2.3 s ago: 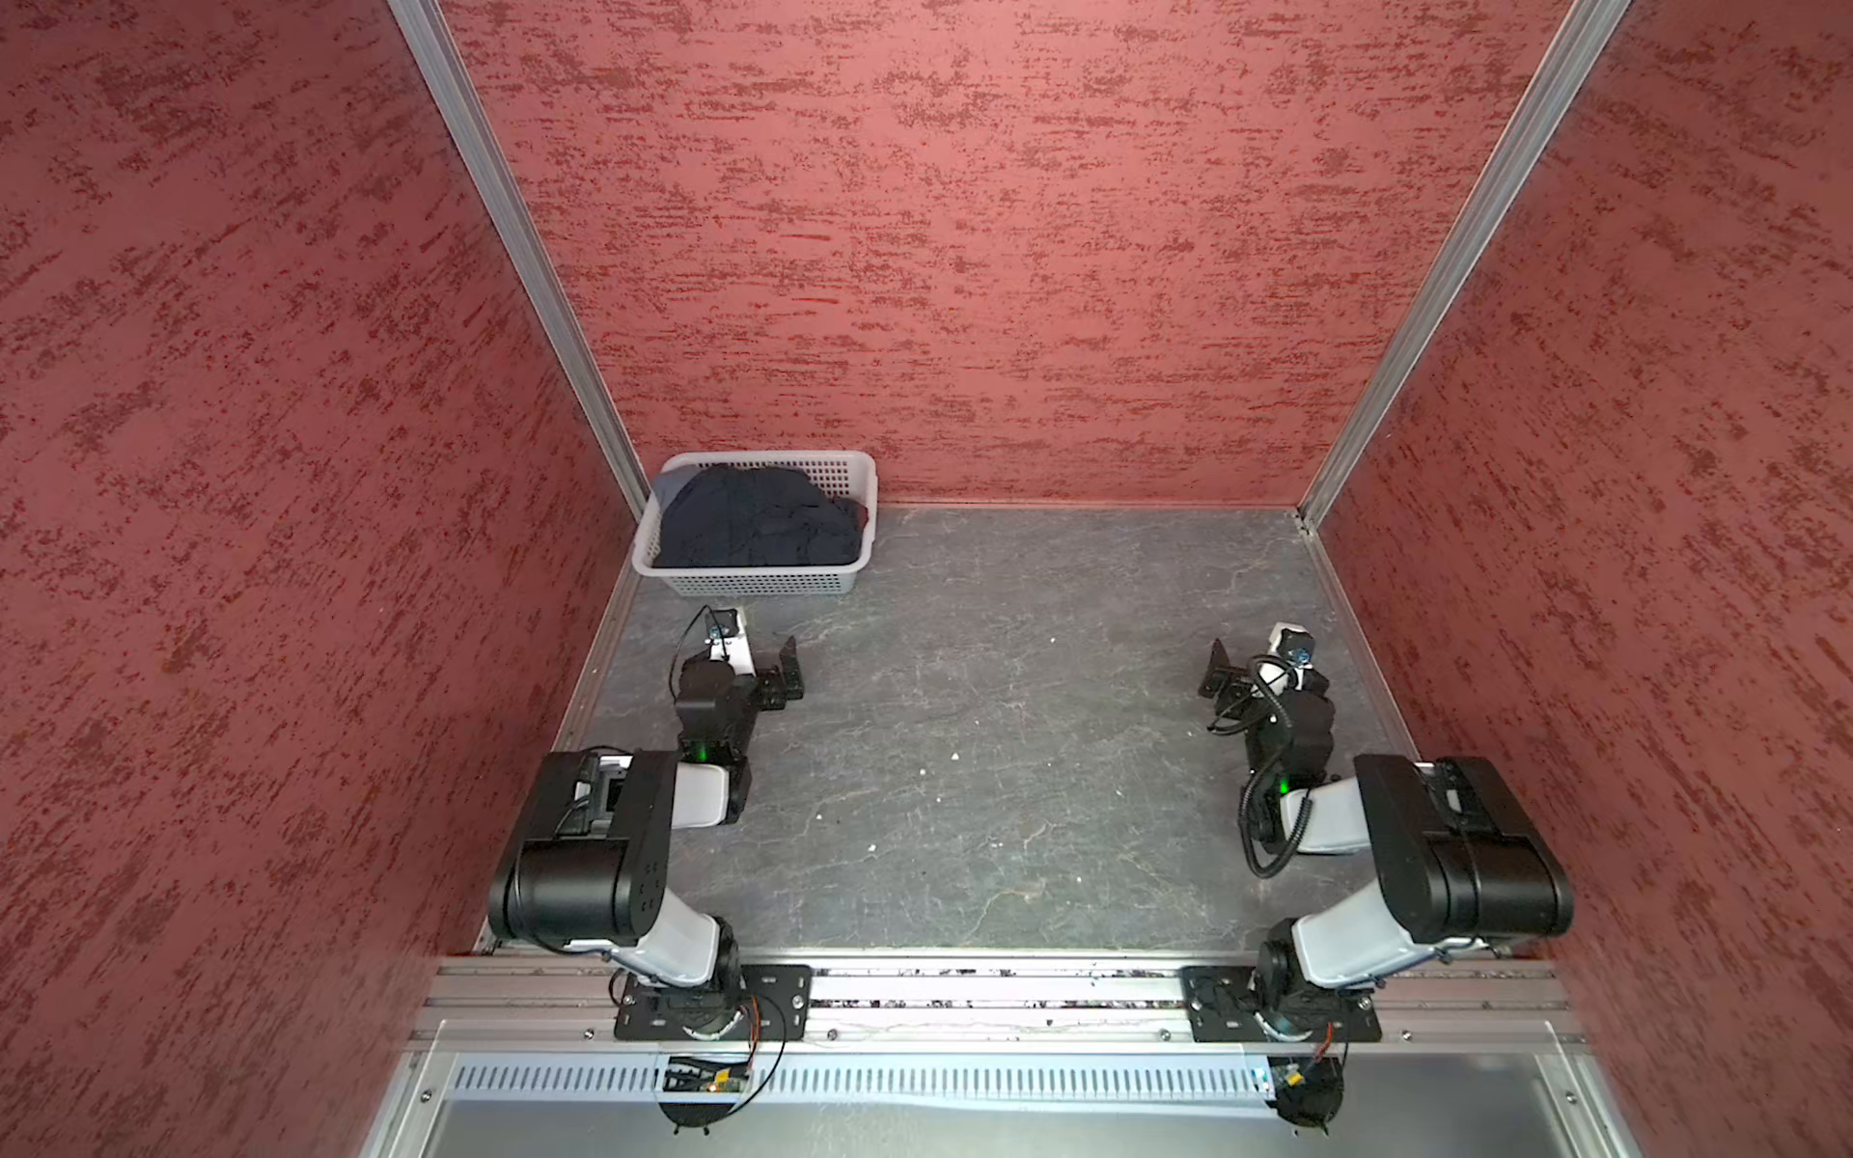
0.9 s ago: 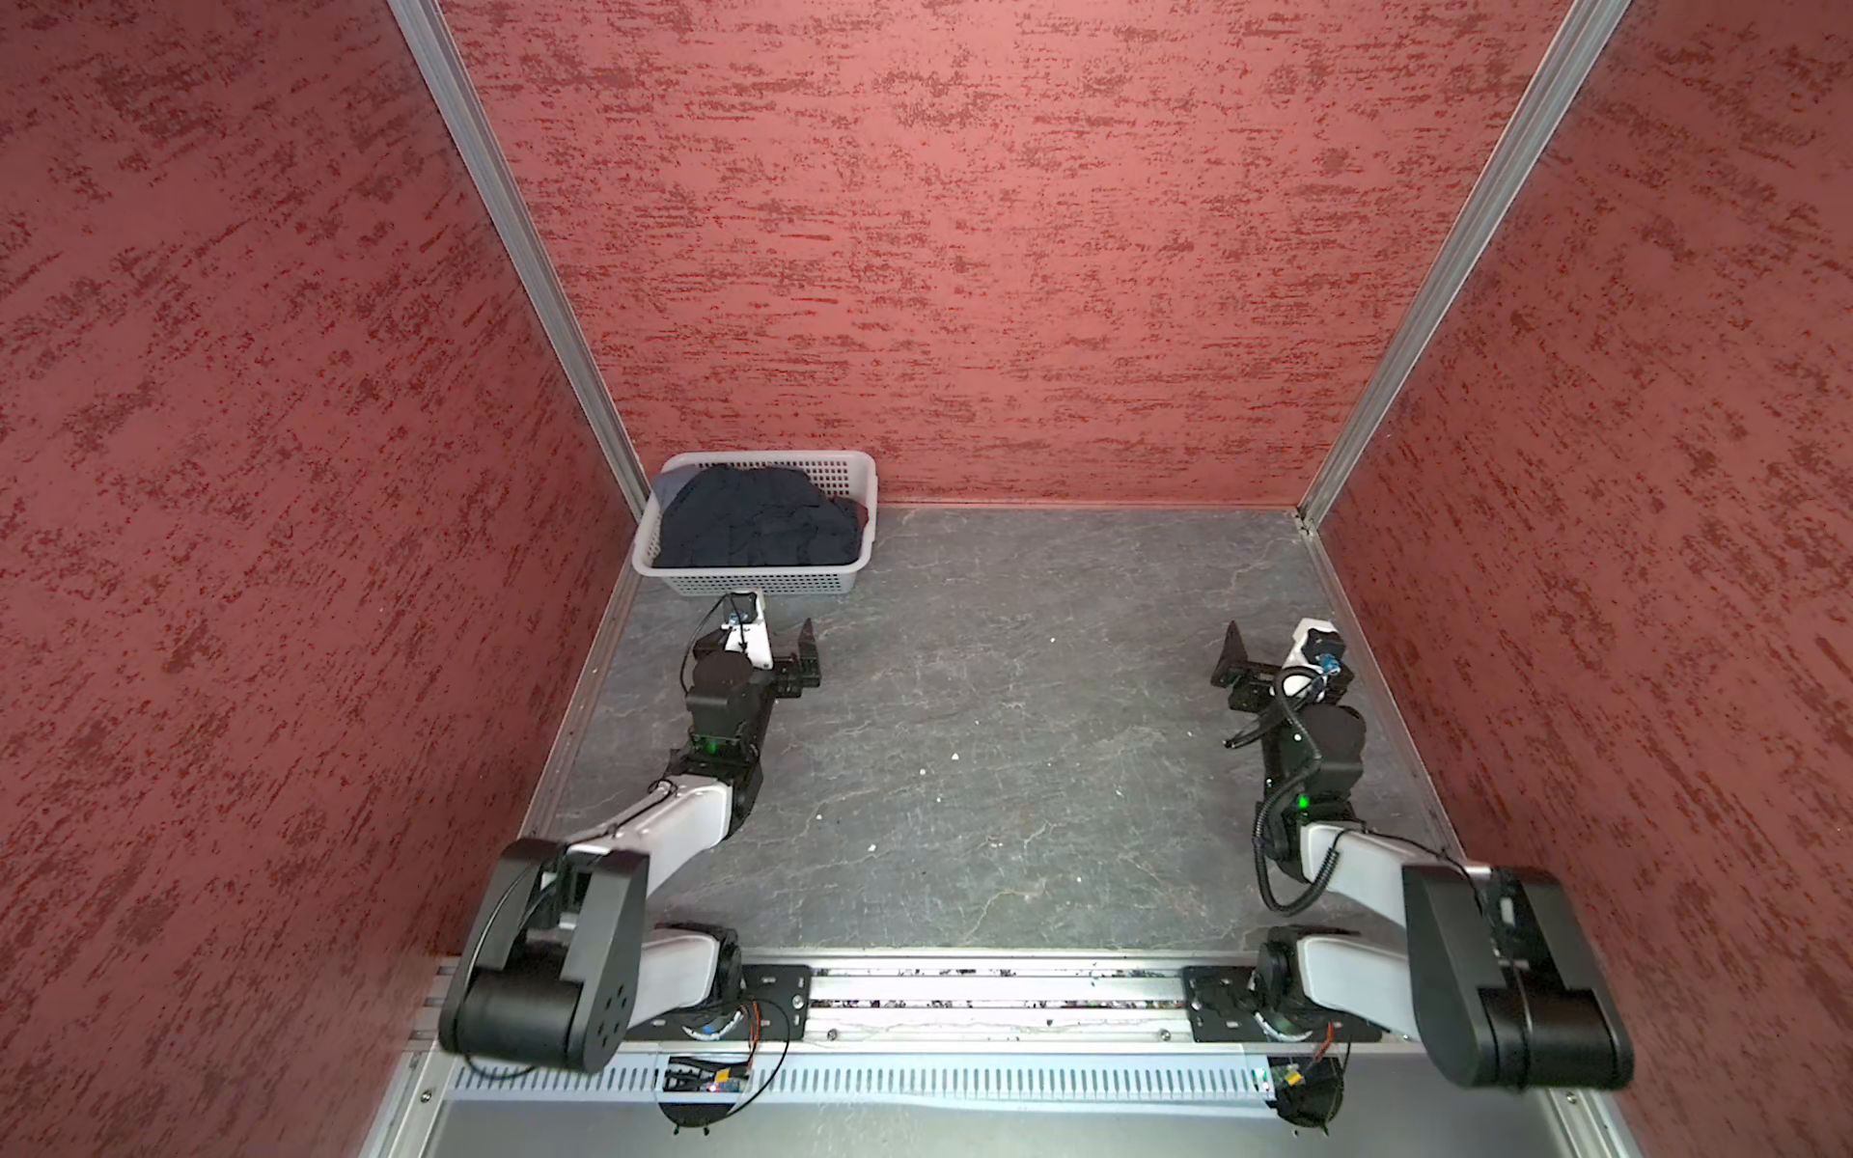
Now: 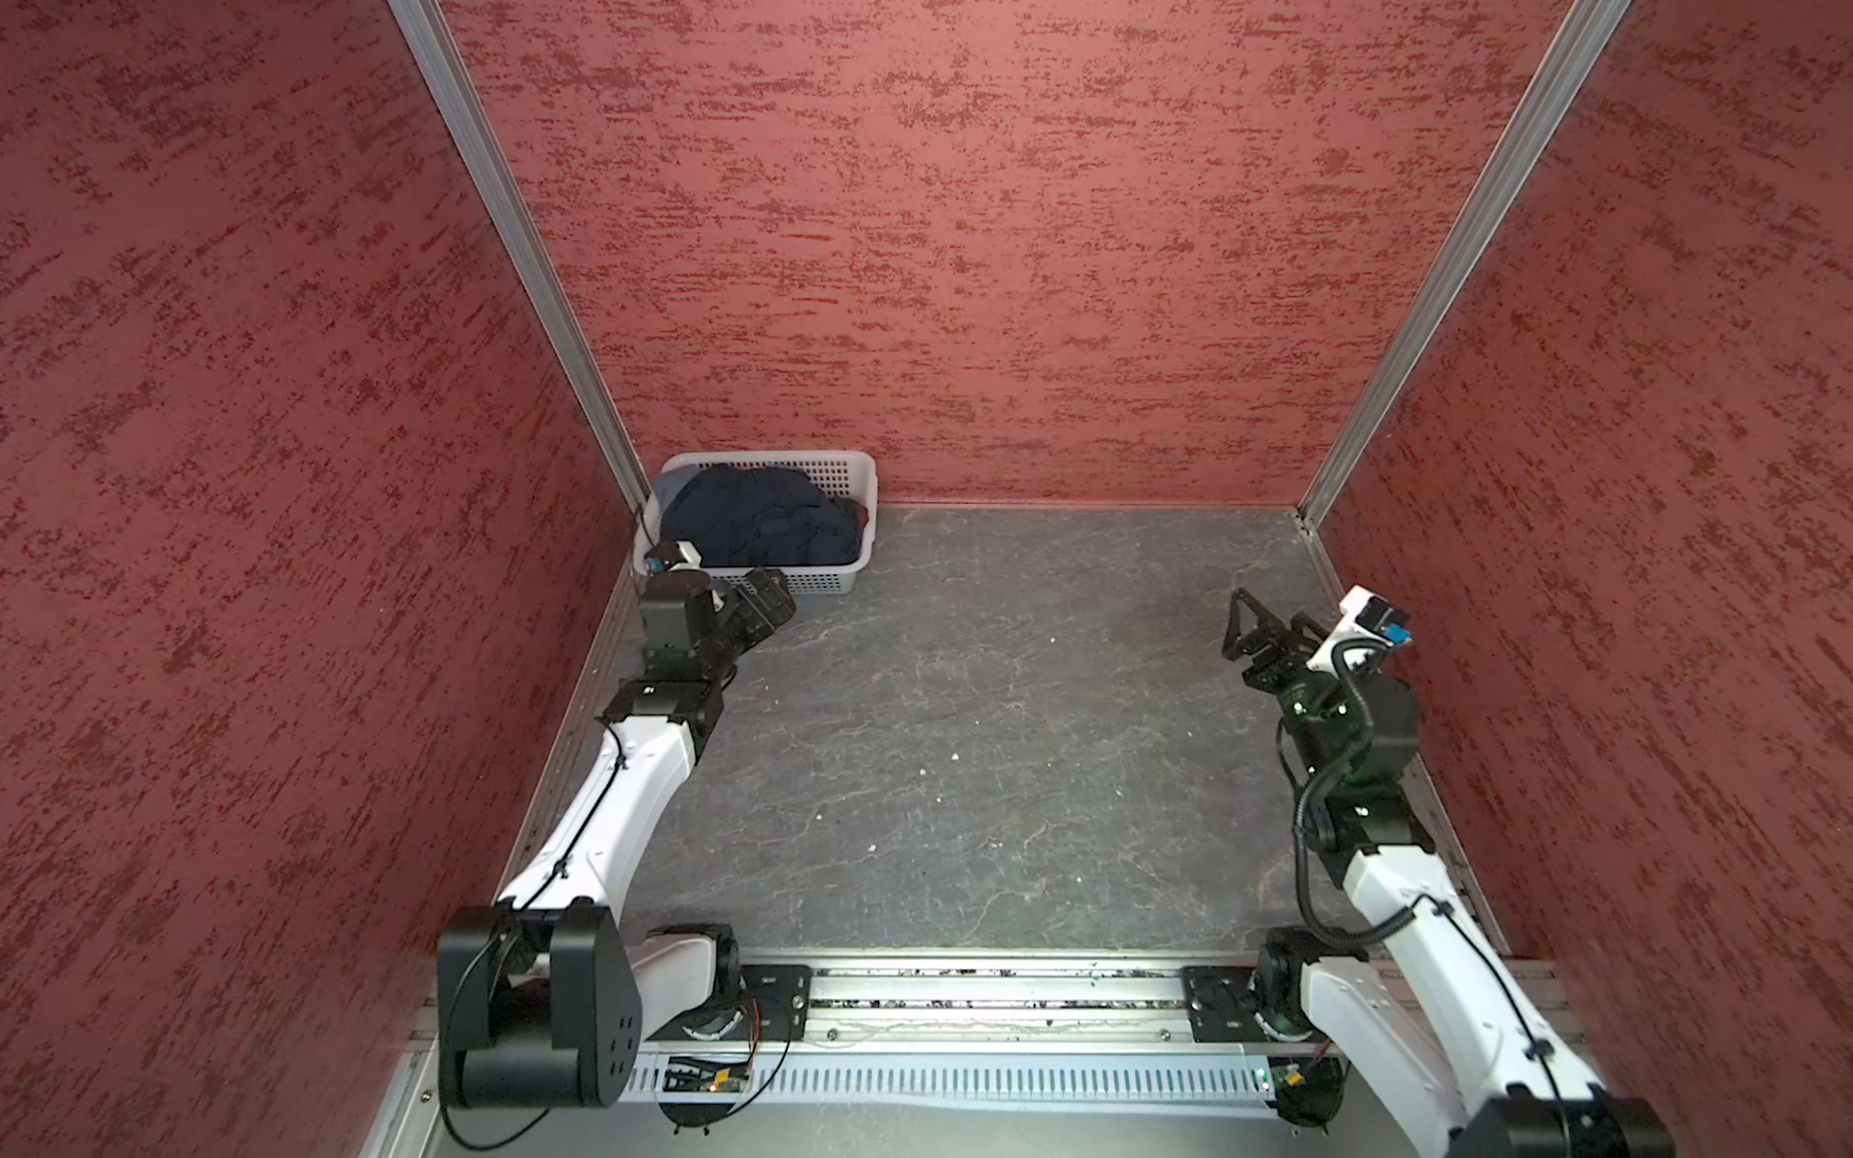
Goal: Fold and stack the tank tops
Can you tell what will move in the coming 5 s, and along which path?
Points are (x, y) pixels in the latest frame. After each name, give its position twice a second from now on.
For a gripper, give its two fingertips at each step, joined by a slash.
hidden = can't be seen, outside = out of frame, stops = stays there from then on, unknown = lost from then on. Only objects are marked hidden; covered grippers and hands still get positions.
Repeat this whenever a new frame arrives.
navy tank top with red trim: (759, 518) (759, 518) (760, 518) (770, 516) (785, 481) (824, 440) (912, 454) (1030, 613) (1009, 688) (1000, 689) (981, 689)
robot's left gripper: (729, 612)/(782, 575) (761, 555)/(814, 521) (765, 542)/(801, 519) (781, 510)/(782, 509) (778, 446)/(779, 446) (774, 396)/(775, 395) (916, 382)/(918, 382) (1011, 594)/(1027, 594) (956, 628)/(1006, 622) (1017, 622)/(1058, 624) (1023, 629)/(1024, 629)
robot's right gripper: (1233, 592)/(1289, 616) (1169, 603)/(1224, 622) (1141, 619)/(1197, 635) (1126, 627)/(1182, 641) (1130, 625)/(1187, 638) (1131, 624)/(1188, 637) (1133, 622)/(1191, 634) (1139, 621)/(1198, 635) (1115, 644)/(1166, 664) (1109, 678)/(1158, 702) (1105, 690)/(1154, 714)

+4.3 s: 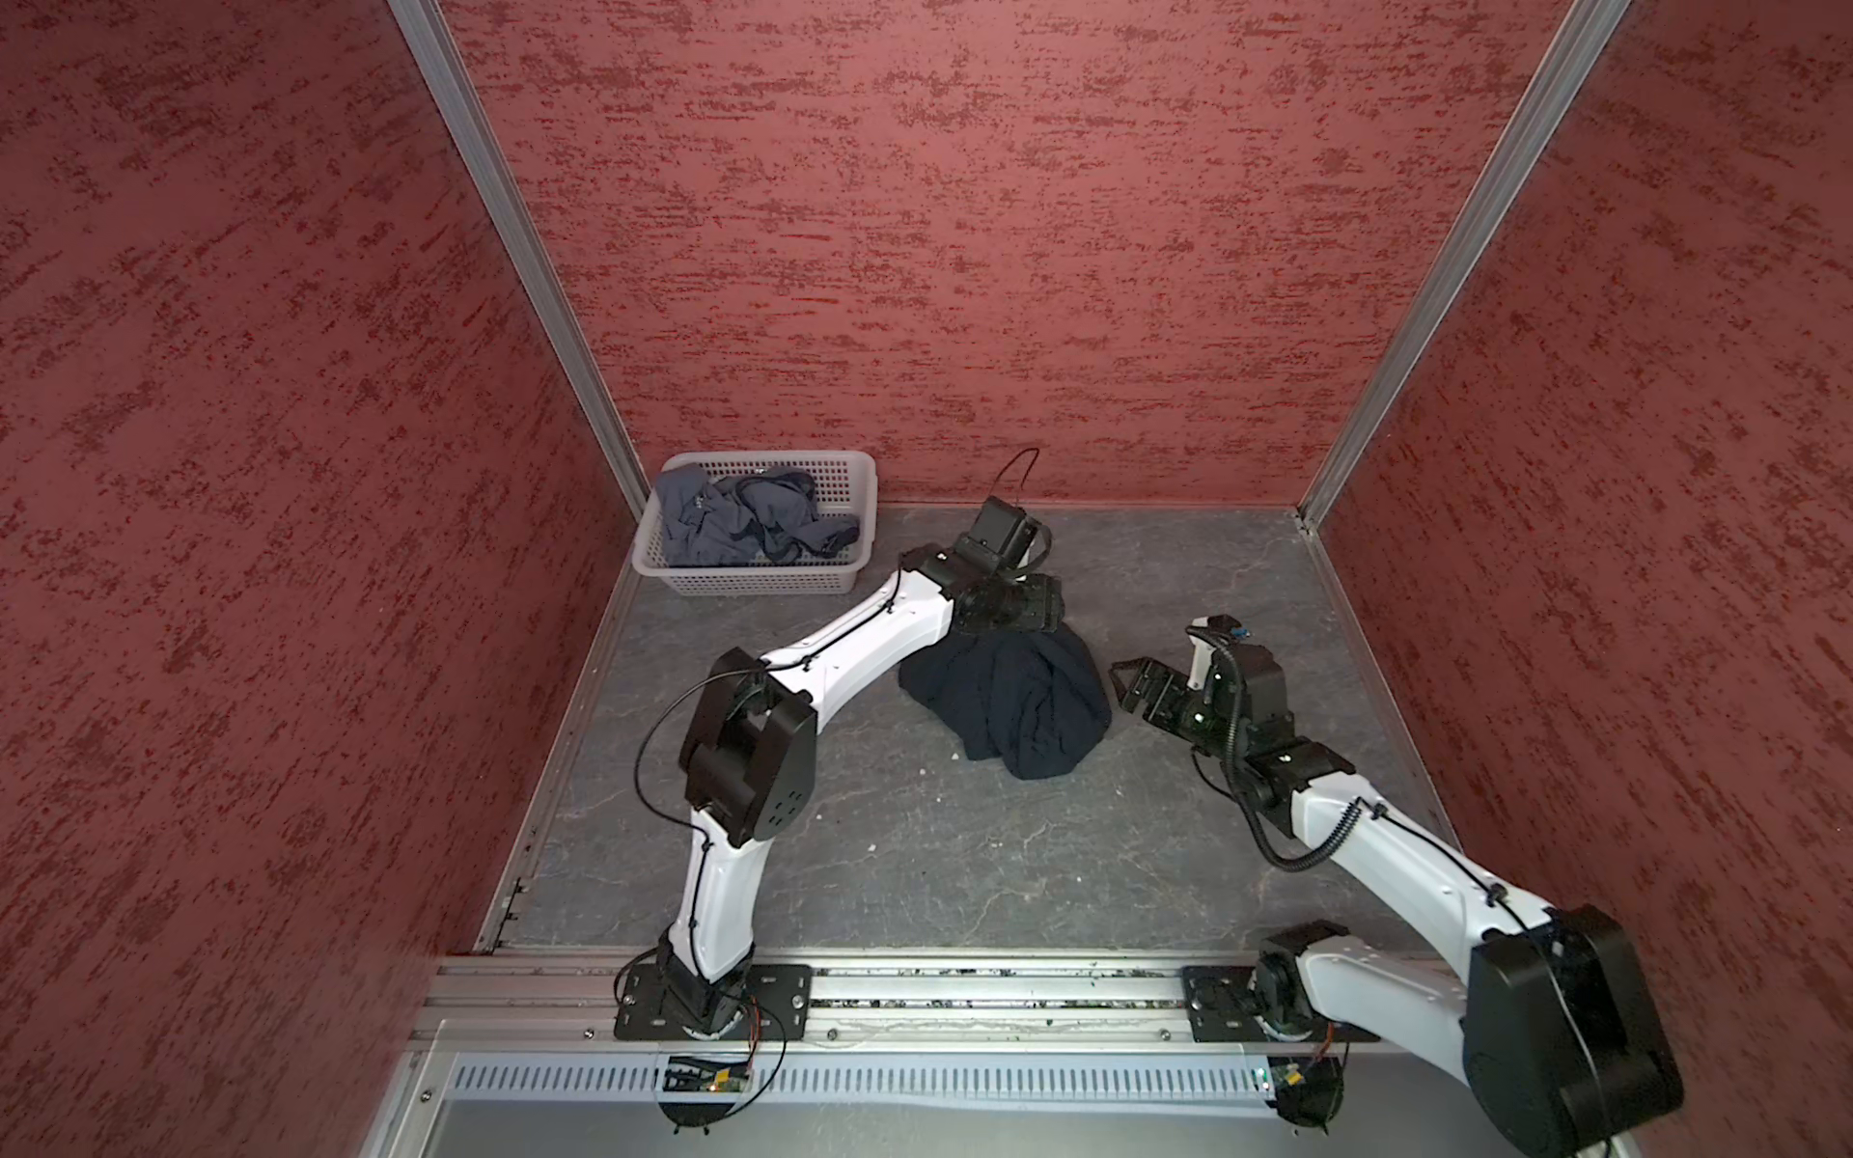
navy tank top with red trim: (1007, 689) (989, 689) (970, 689) (954, 690) (948, 694) (952, 692) (977, 651) (1002, 689) (1010, 727) stops
robot's left gripper: (1011, 610)/(1061, 611) (1022, 627)/(1040, 628) (976, 606)/(977, 606) (821, 648)/(822, 648) (814, 679)/(814, 678) (818, 668)/(818, 667) (842, 511)/(843, 511) (826, 573)/(826, 573) (799, 657)/(800, 657) stops
robot's right gripper: (1109, 670)/(1159, 694) (1108, 687)/(1157, 711) (1103, 691)/(1151, 715) (1061, 698)/(1106, 716) (1026, 680)/(1062, 696) (1043, 678)/(1050, 680) (1146, 537)/(1147, 537) (1110, 602)/(1125, 604) (1113, 624)/(1159, 637) (1131, 643)/(1170, 655) (1126, 674)/(1165, 681)

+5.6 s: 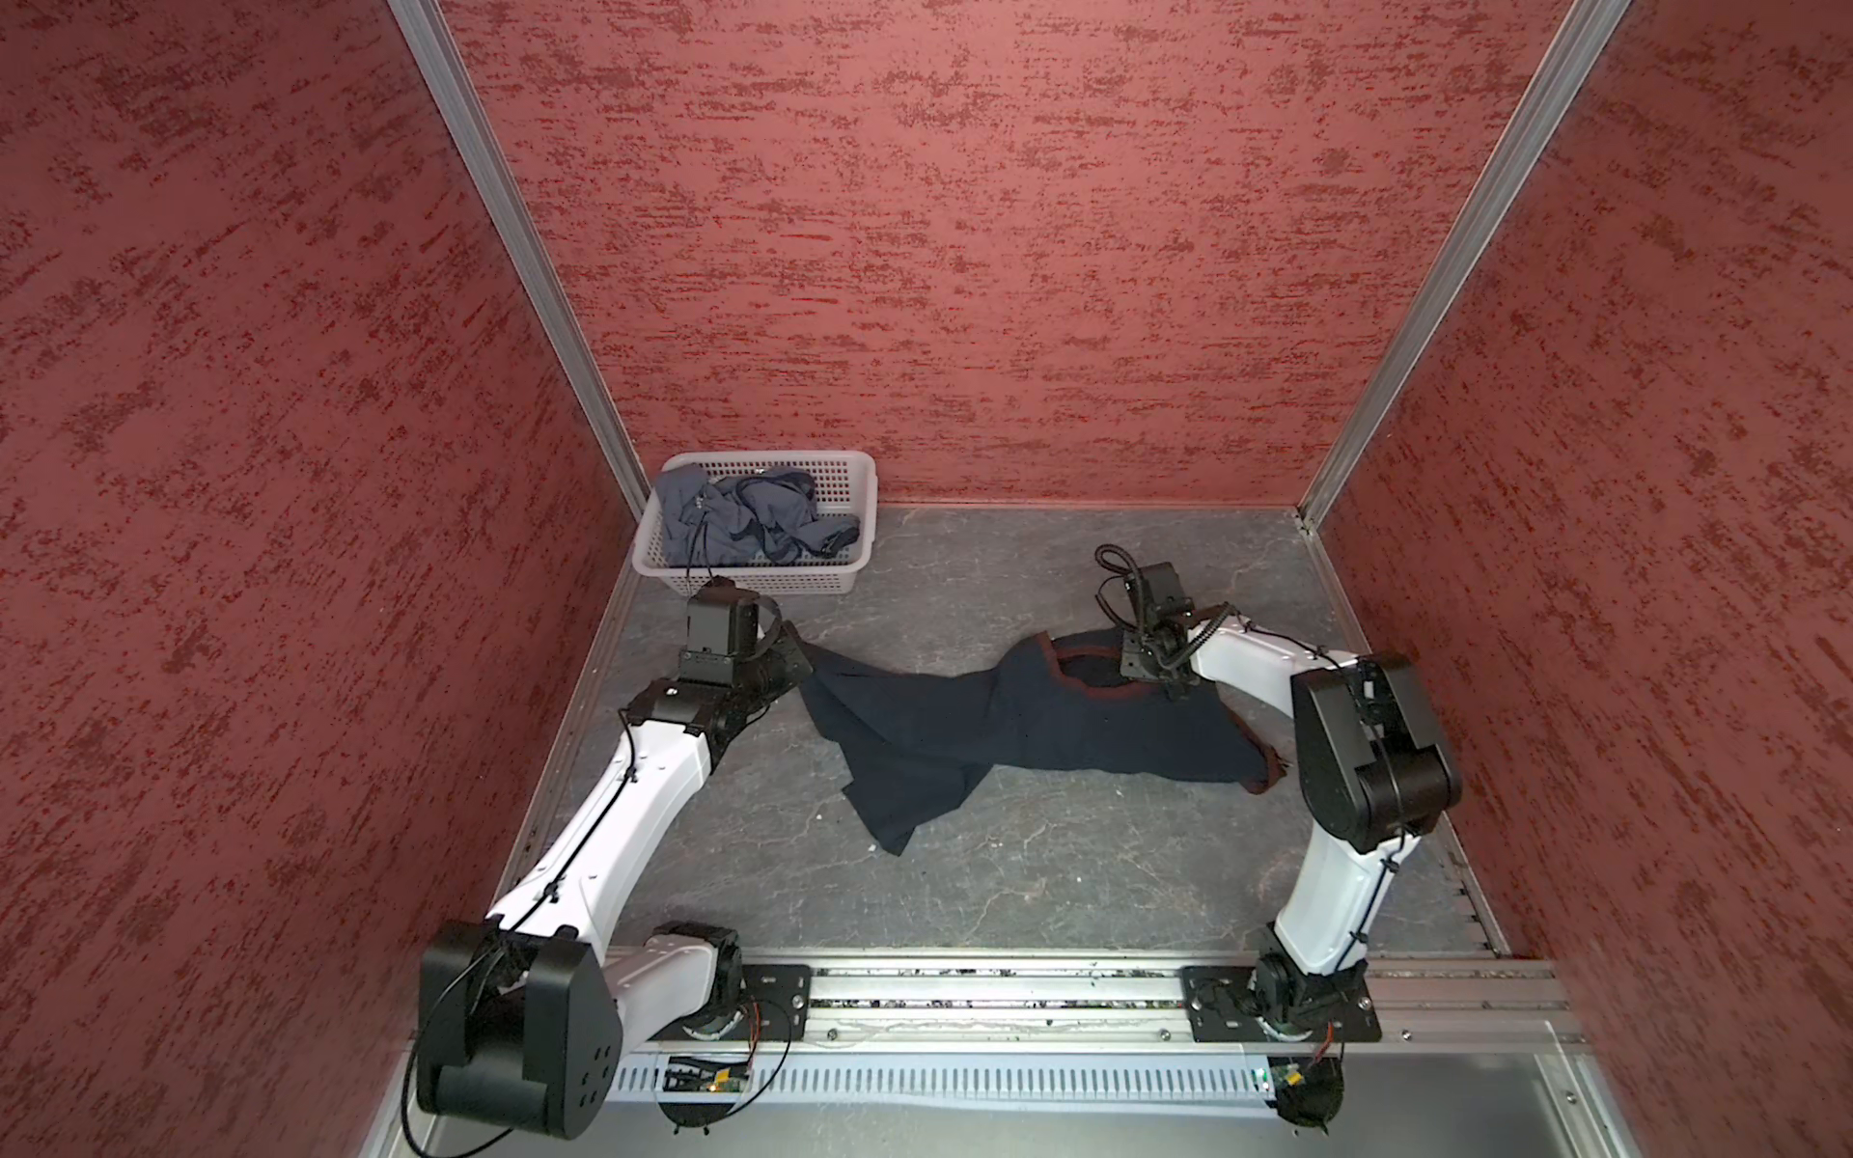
navy tank top with red trim: (1013, 724) (1013, 723) (1001, 707) (955, 658) (966, 696) (970, 712) (970, 712) (968, 714) (949, 715) stops
robot's left gripper: (801, 651)/(801, 651) (800, 651)/(800, 650) (793, 623)/(793, 623) (735, 549)/(736, 549) (773, 640)/(774, 640) (775, 636)/(775, 636) (775, 636)/(775, 635) (749, 642)/(749, 642) (685, 683)/(685, 682) (695, 682)/(695, 681) (700, 676)/(701, 675)
robot's right gripper: (1143, 663)/(1164, 665) (1147, 664)/(1156, 665) (1177, 608)/(1178, 608) (1244, 557)/(1246, 557) (1160, 685)/(1181, 690) (1159, 691)/(1198, 701) (1144, 690)/(1193, 703) (1158, 701)/(1217, 717) (1155, 685)/(1210, 707) (1112, 724)/(1167, 736) (1099, 842)/(1142, 848)

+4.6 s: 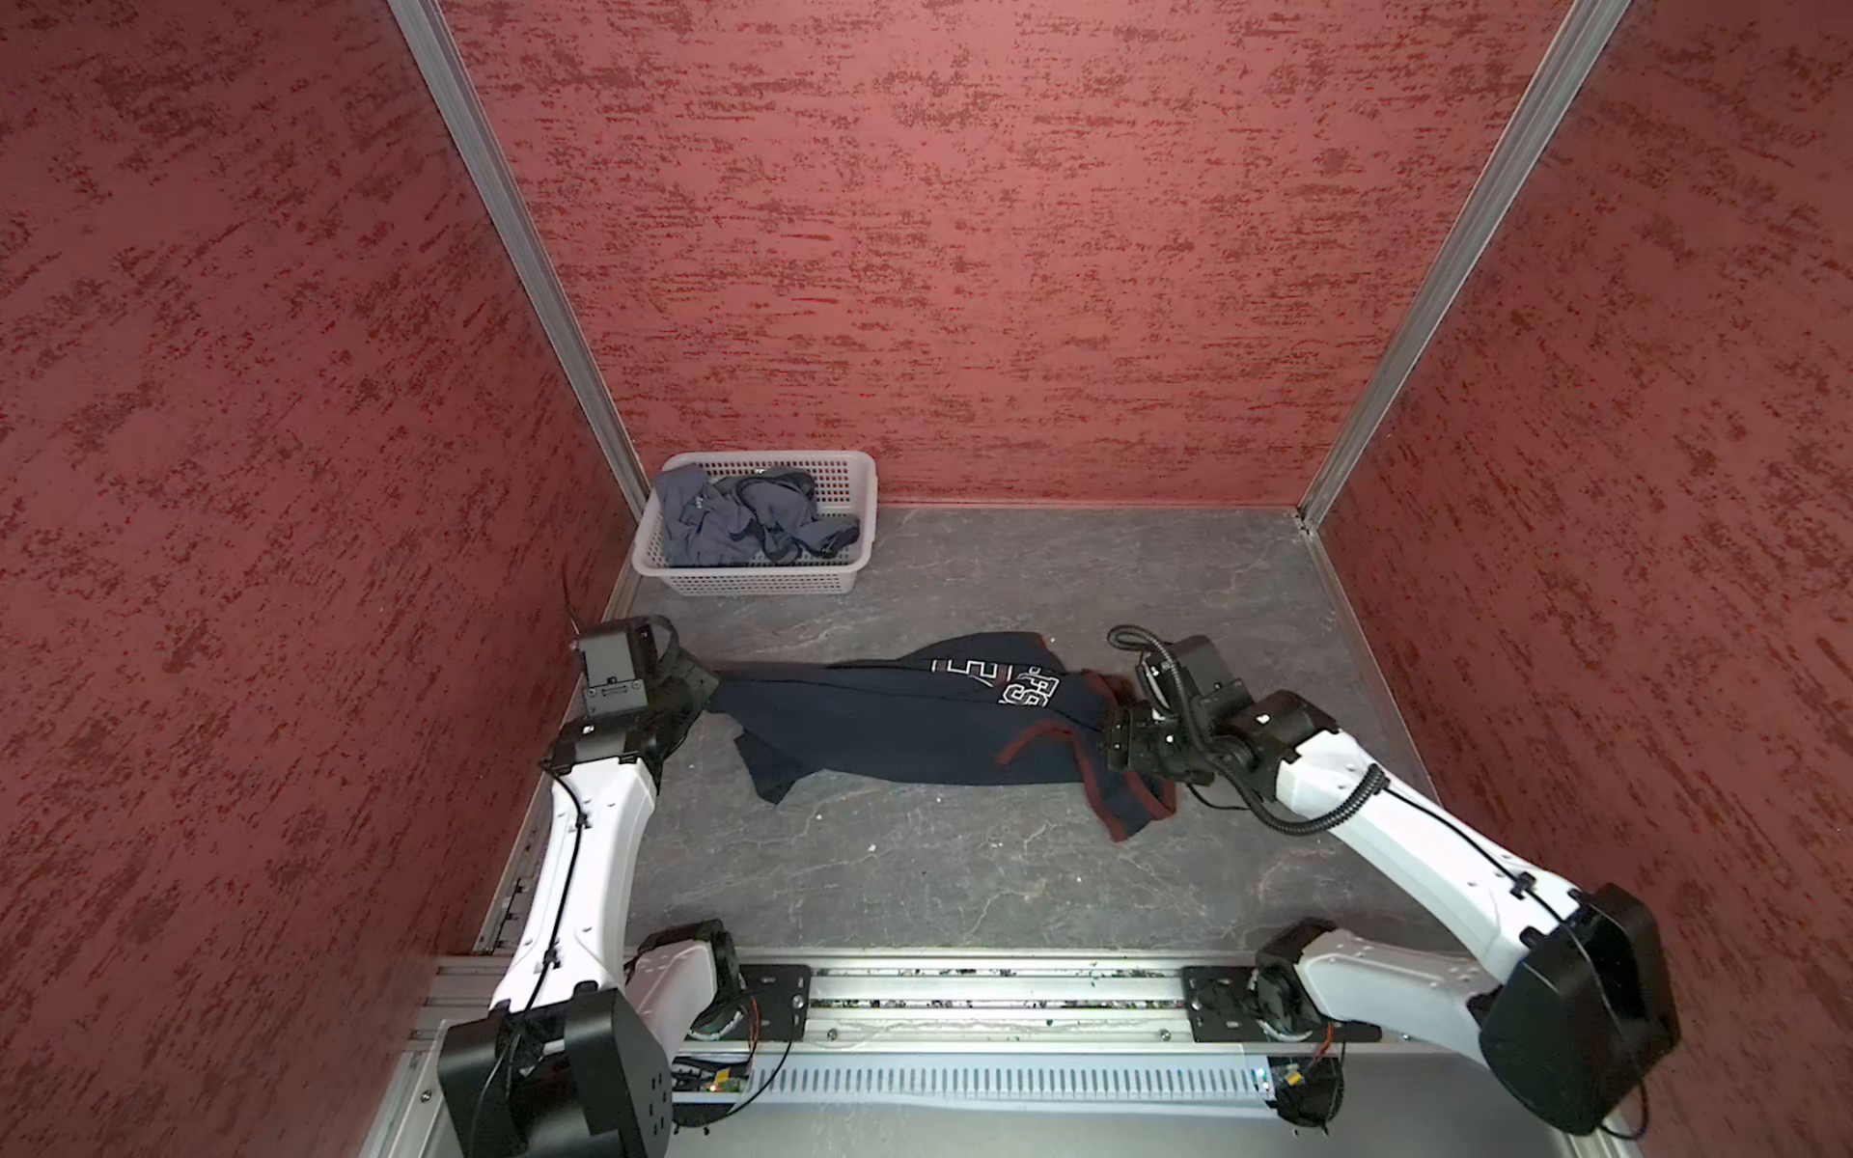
navy tank top with red trim: (947, 721) (947, 721) (942, 719) (931, 699) (965, 714) (1009, 747) (1019, 758) (1014, 761) (998, 765) (979, 770) (979, 770)
robot's left gripper: (697, 681)/(697, 680) (701, 675)/(701, 674) (706, 672)/(706, 671) (683, 608)/(684, 608) (598, 567)/(598, 566) (797, 587)/(797, 587) (825, 601)/(825, 601) (831, 604)/(831, 604) (756, 618)/(756, 618) (761, 634)/(761, 634) (762, 633)/(762, 633)
robot's right gripper: (1101, 747)/(1155, 757) (1097, 844)/(1139, 851) (1112, 825)/(1129, 827) (1201, 684)/(1203, 685) (1412, 585)/(1416, 586) (1284, 640)/(1286, 641) (1232, 629)/(1279, 653) (1165, 633)/(1205, 646) (1222, 629)/(1259, 649) (1112, 626)/(1148, 638) (1016, 670)/(1041, 674)

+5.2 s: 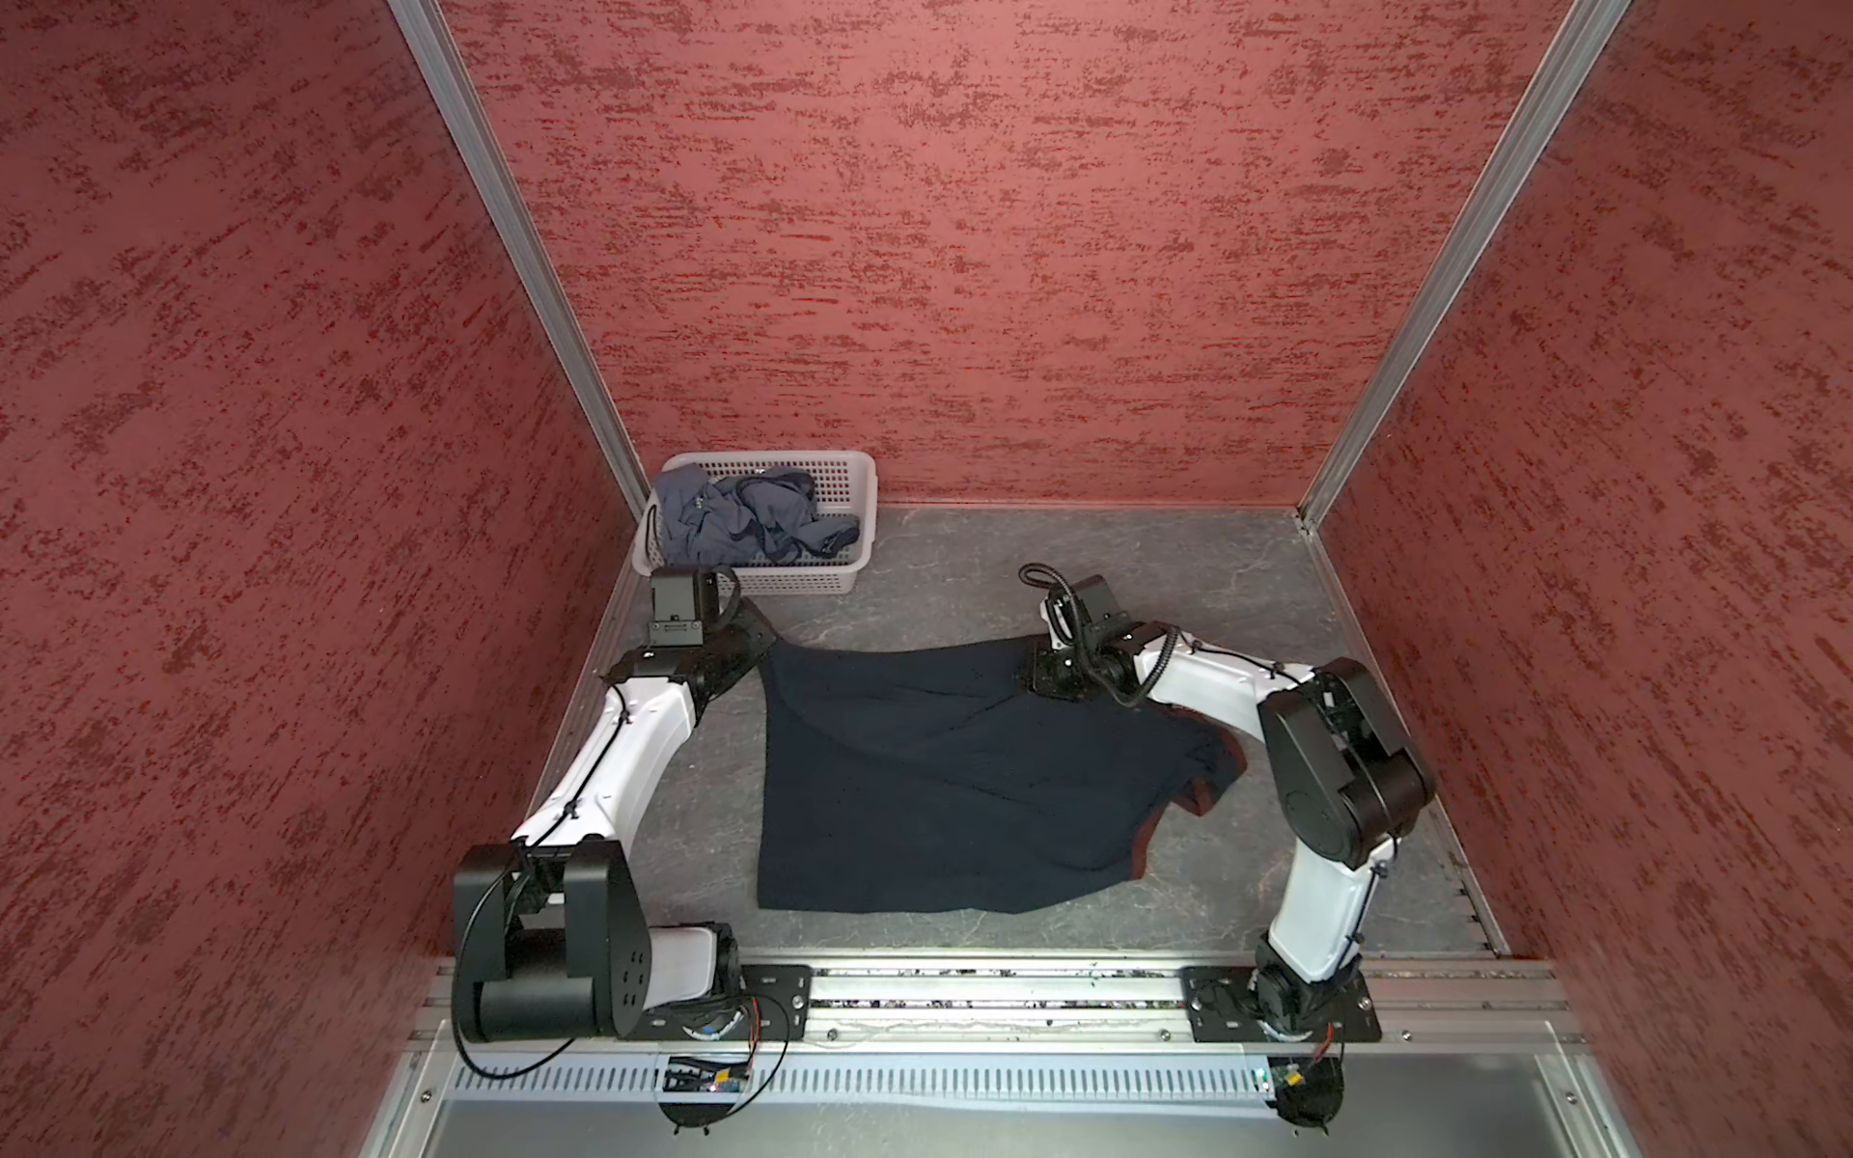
navy tank top with red trim: (979, 770) (979, 770) (976, 764) (986, 707) (1021, 681) (1055, 711) (1055, 678) (1032, 742) (1019, 744) stops
robot's left gripper: (763, 632)/(763, 632) (765, 627)/(766, 627) (761, 614)/(761, 613) (734, 567)/(734, 567) (715, 544)/(716, 544) (795, 592)/(795, 592) (741, 607)/(742, 608) (776, 516)/(776, 516) (819, 602)/(822, 600) (808, 593)/(843, 572) (825, 678)/(870, 657)
robot's right gripper: (1014, 679)/(1035, 683) (1008, 669)/(1022, 672) (1031, 649)/(1032, 649) (1162, 563)/(1163, 563) (1314, 532)/(1315, 532) (1236, 558)/(1237, 558) (1381, 563)/(1381, 563) (1216, 513)/(1217, 513) (1110, 598)/(1110, 598) (1115, 559)/(1149, 567) (1087, 592)/(1115, 597)

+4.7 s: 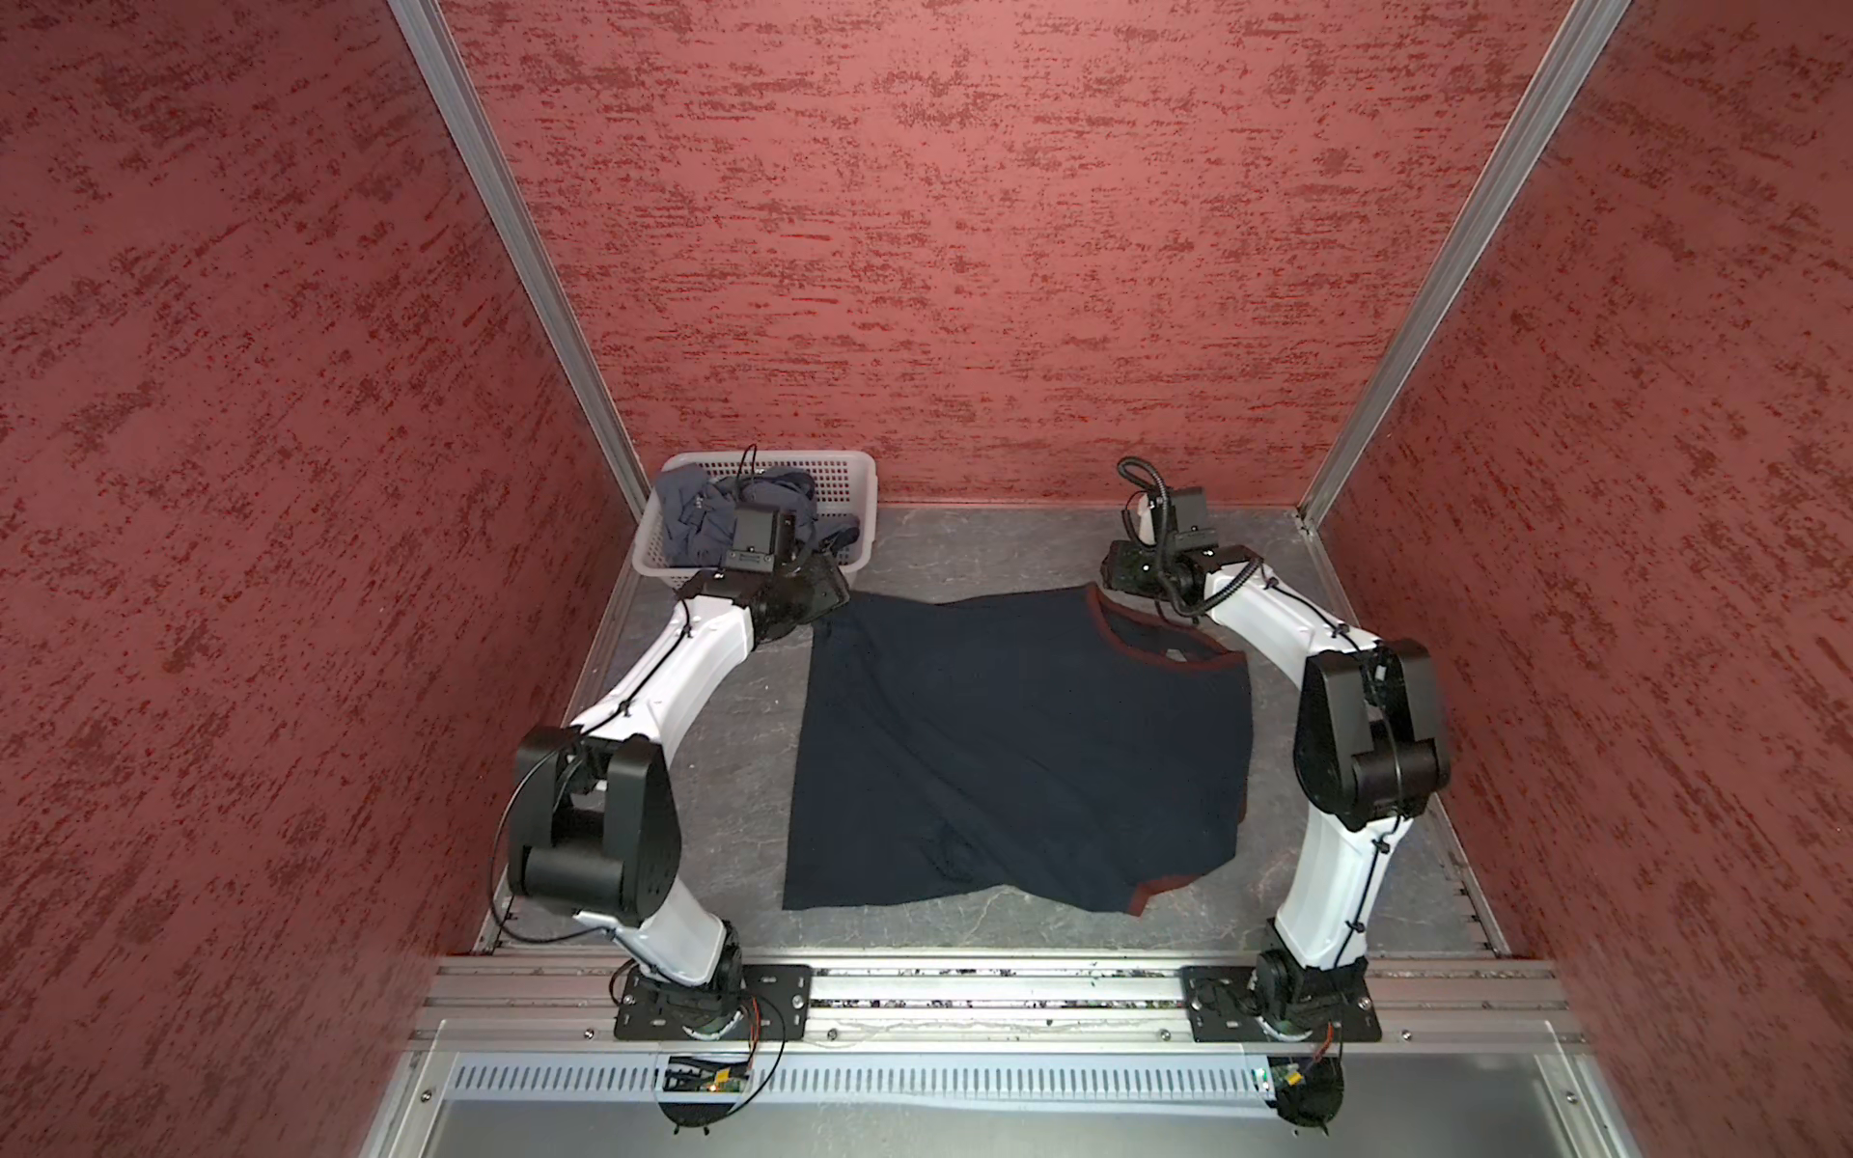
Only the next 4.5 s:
robot's left gripper: (803, 607)/(846, 584) (840, 732)/(886, 713) (831, 788)/(876, 766) (824, 797)/(870, 772) (820, 797)/(865, 770) (819, 796)/(863, 768) (800, 801)/(845, 771) (792, 805)/(837, 774) (786, 807)/(831, 776) (794, 795)/(841, 767)
robot's right gripper: (1104, 567)/(1137, 575) (1084, 596)/(1107, 600) (1081, 603)/(1102, 608) (1090, 601)/(1094, 602) (1102, 559)/(1102, 559) (1099, 548)/(1116, 550) (1166, 561)/(1202, 570) (1171, 600)/(1199, 613) (1203, 591)/(1204, 591) (1207, 550)/(1228, 556)

